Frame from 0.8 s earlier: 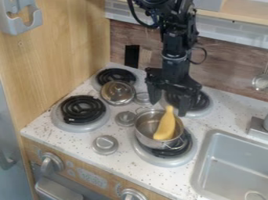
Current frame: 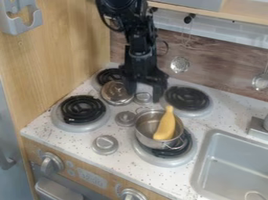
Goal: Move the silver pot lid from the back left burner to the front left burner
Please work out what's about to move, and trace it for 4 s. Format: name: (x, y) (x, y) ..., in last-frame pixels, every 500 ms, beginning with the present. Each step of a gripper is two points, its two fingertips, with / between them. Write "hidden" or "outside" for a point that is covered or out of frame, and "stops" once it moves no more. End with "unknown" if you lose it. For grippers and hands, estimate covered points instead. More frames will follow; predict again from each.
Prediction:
silver pot lid: (118, 93) (118, 93) (118, 93) (117, 92) (116, 89) (116, 83) (116, 77) (100, 94) (84, 109)
black robot gripper: (131, 94)/(156, 102) (124, 91)/(147, 99) (117, 87)/(139, 96) (112, 87)/(128, 96) (110, 88)/(121, 93) (110, 82)/(119, 86) (111, 76)/(118, 78) (95, 94)/(103, 95) (79, 111)/(87, 111)

